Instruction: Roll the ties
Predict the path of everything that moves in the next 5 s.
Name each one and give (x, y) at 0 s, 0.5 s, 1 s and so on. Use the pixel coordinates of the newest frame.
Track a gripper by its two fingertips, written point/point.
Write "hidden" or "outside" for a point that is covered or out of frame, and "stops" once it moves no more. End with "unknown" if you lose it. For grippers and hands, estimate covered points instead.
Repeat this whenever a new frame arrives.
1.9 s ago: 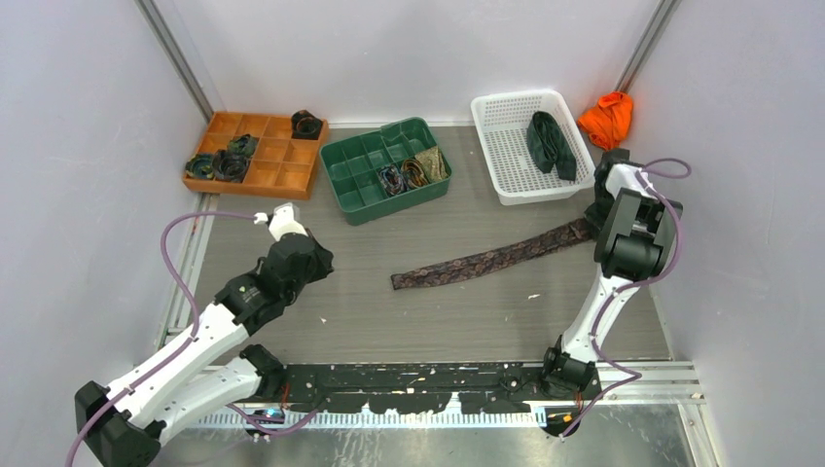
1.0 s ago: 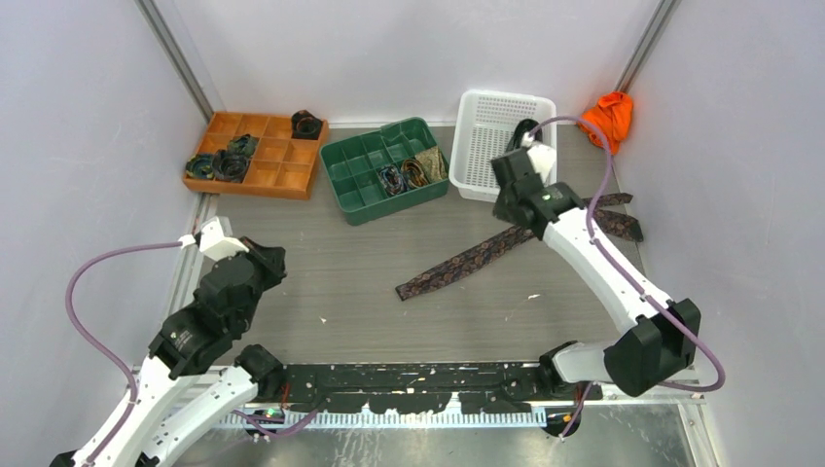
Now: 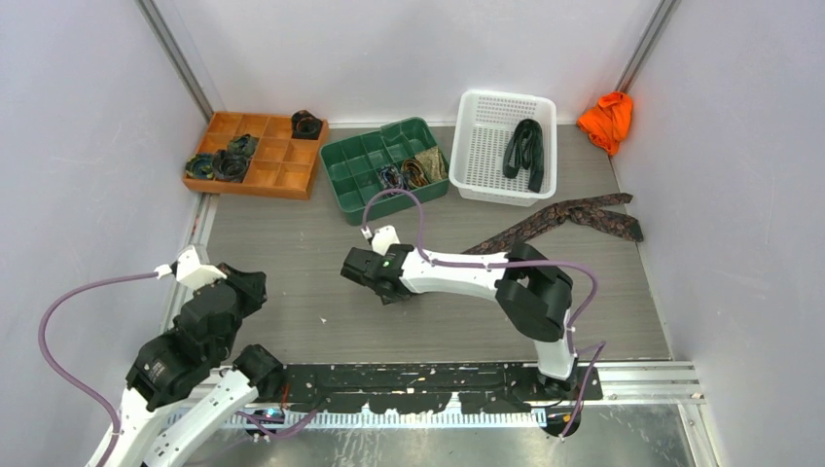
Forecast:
brown patterned tie: (535, 236) (534, 236) (527, 242) (520, 245) (518, 245) (518, 245) (518, 245) (518, 245) (518, 245) (518, 245) (492, 249)
robot's left gripper: (258, 274)/(262, 272) (254, 277)/(257, 275) (241, 278)/(244, 276) (260, 267)/(263, 266) (317, 255)/(319, 254) (339, 259)/(341, 258) (312, 261)/(313, 260) (263, 269)/(265, 268) (253, 275)/(255, 274) (251, 276)/(253, 275) (254, 270)/(256, 269)
robot's right gripper: (397, 293)/(412, 287) (399, 289)/(403, 288) (370, 291)/(372, 290) (368, 290)/(371, 290) (394, 282)/(396, 282) (409, 278)/(417, 279) (412, 278)/(421, 276) (379, 289)/(395, 281) (390, 286)/(405, 278) (390, 287)/(397, 284) (362, 291)/(367, 289)

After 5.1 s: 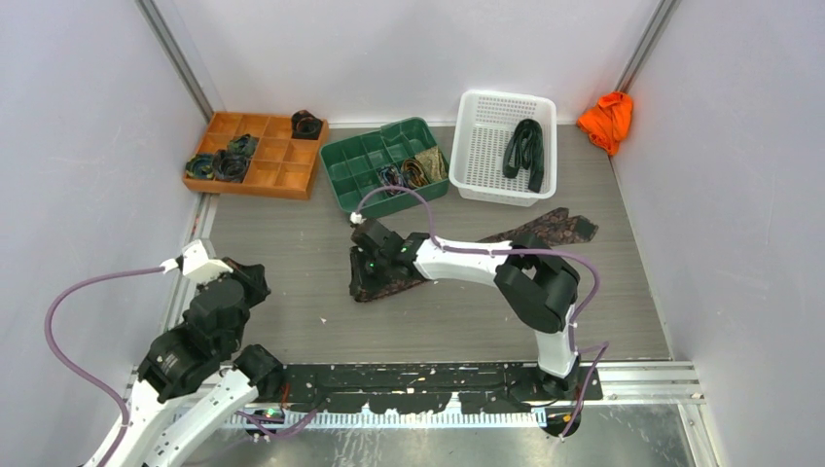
robot's left gripper: (258, 266)/(260, 265) (272, 256)/(274, 255) (279, 253)/(281, 252) (285, 253)/(287, 252) (288, 252)/(290, 251) (289, 256)/(291, 255) (280, 261)/(282, 260) (279, 262)/(281, 261) (274, 263)/(276, 262) (244, 269)/(246, 268) (227, 276)/(228, 275)
robot's right gripper: (352, 292)/(358, 291) (363, 290)/(367, 291) (355, 286)/(358, 288) (361, 289)/(364, 292) (378, 292)/(382, 295) (378, 296)/(390, 296) (385, 294)/(402, 290) (424, 241)/(464, 230) (409, 267)/(431, 258) (362, 313)/(385, 298) (363, 299)/(384, 287)

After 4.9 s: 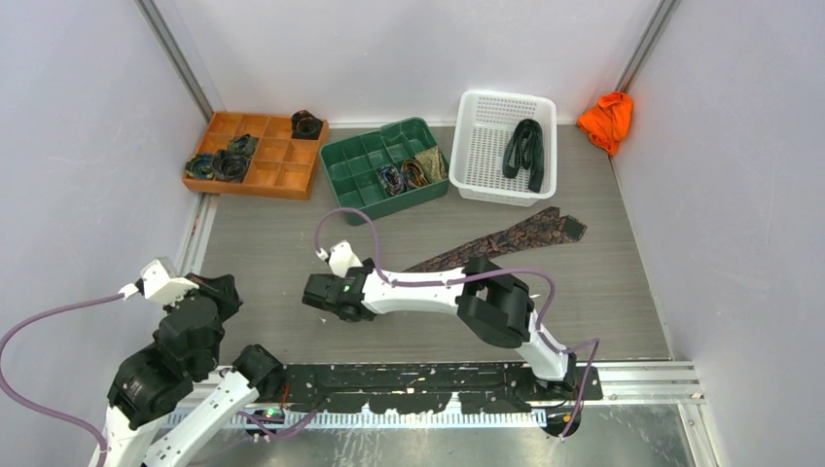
brown patterned tie: (482, 250) (482, 250) (482, 250) (484, 250) (485, 250) (479, 251) (447, 255) stops
robot's left gripper: (227, 276)/(229, 274) (225, 278)/(227, 276) (226, 278)/(227, 277) (226, 281)/(227, 279) (228, 281)/(230, 280) (230, 281)/(231, 280) (249, 268)/(251, 267) (261, 264)/(263, 262) (273, 263)/(275, 262) (297, 265)/(299, 264) (312, 266)/(314, 265)
robot's right gripper: (363, 301)/(385, 289) (363, 297)/(386, 286) (363, 302)/(384, 290) (363, 297)/(384, 287) (362, 297)/(379, 288) (368, 291)/(371, 289) (337, 298)/(340, 297) (339, 295)/(341, 295) (348, 296)/(354, 296) (358, 294)/(367, 294) (363, 294)/(373, 293)

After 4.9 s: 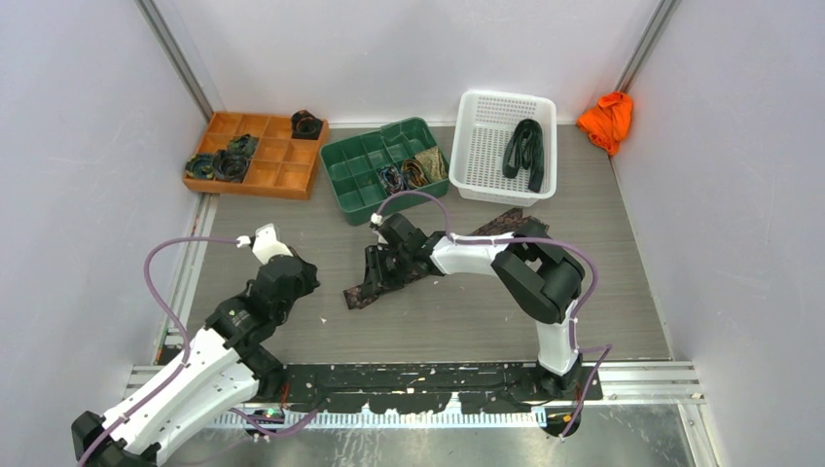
brown patterned tie: (449, 254) (446, 254) (446, 254) (446, 254) (446, 254) (447, 254) (450, 254) (452, 253) (452, 253) (460, 256) (471, 261)
robot's left gripper: (311, 267)/(313, 266) (315, 265)/(316, 264) (317, 265)/(319, 264) (322, 265)/(323, 265) (320, 264)/(322, 263) (313, 264)/(315, 263) (317, 264)/(318, 263) (329, 263)/(331, 262) (345, 257)/(347, 257) (374, 254)/(376, 253) (417, 259)/(419, 259)
robot's right gripper: (363, 294)/(374, 293) (350, 293)/(360, 293) (352, 292)/(365, 292) (359, 286)/(376, 283) (362, 282)/(373, 280) (353, 296)/(354, 295) (366, 295)/(367, 294) (370, 290)/(373, 289) (389, 314)/(389, 314) (402, 305)/(402, 305) (441, 281)/(441, 281)

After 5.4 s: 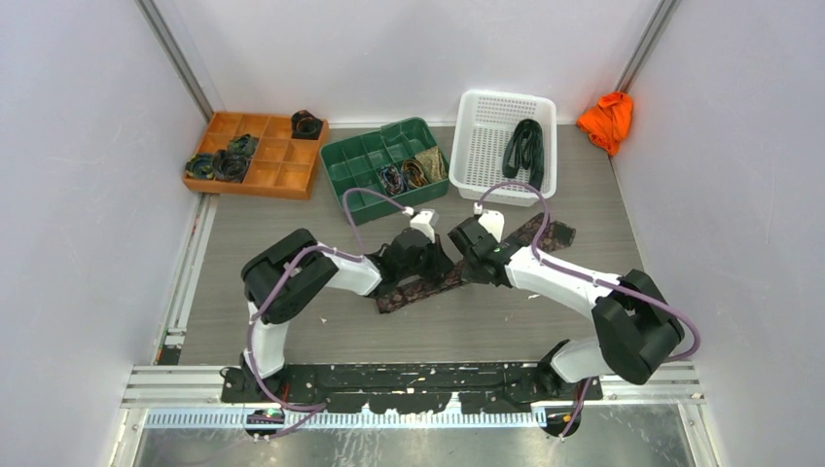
brown patterned tie: (480, 264) (487, 266) (487, 266) (487, 266) (487, 266) (488, 266) (490, 266) (480, 267) (465, 270) stops
robot's left gripper: (451, 264)/(452, 264) (448, 265)/(449, 265) (366, 279)/(368, 279) (275, 266)/(277, 265) (268, 274)/(270, 273) (264, 275)/(265, 274) (265, 275)/(266, 274) (271, 270)/(273, 269) (286, 260)/(288, 259) (302, 255)/(304, 255) (313, 254)/(315, 253)
robot's right gripper: (472, 274)/(473, 274) (478, 270)/(478, 270) (436, 306)/(436, 306) (392, 296)/(404, 290) (384, 304)/(402, 295) (388, 306)/(408, 297) (397, 302)/(412, 296) (394, 299)/(399, 298) (363, 313)/(367, 313) (378, 306)/(385, 308) (386, 306)/(399, 308)

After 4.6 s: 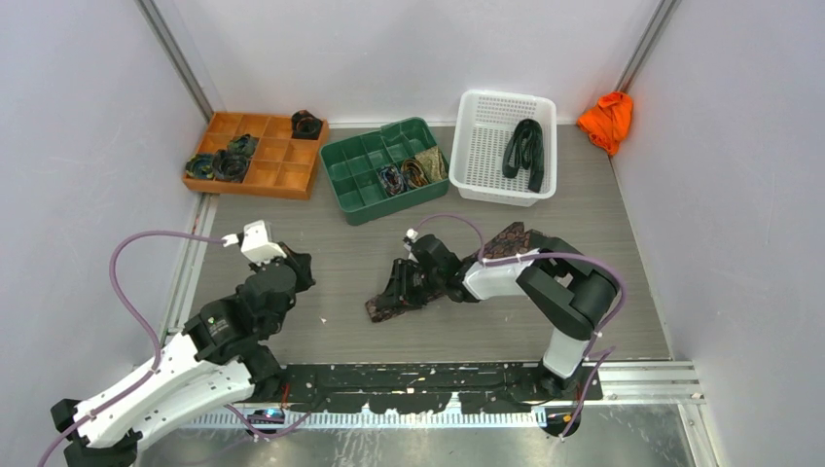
brown patterned tie: (462, 270) (465, 268) (468, 268) (468, 268) (468, 268) (470, 266) (447, 272) (438, 275) (439, 273) stops
robot's left gripper: (306, 255)/(308, 254) (314, 253)/(316, 253) (309, 256)/(310, 255) (265, 273)/(266, 272) (258, 276)/(260, 275) (260, 274)/(262, 273) (278, 261)/(280, 260) (292, 254)/(294, 253) (301, 252)/(303, 251) (306, 254)/(308, 253) (291, 258)/(293, 258)
robot's right gripper: (378, 306)/(388, 308) (391, 306)/(405, 307) (403, 297)/(417, 296) (373, 303)/(391, 295) (385, 309)/(404, 297) (396, 305)/(404, 300) (376, 314)/(382, 312) (370, 314)/(375, 314) (379, 309)/(390, 311) (395, 305)/(410, 304) (409, 293)/(424, 290)

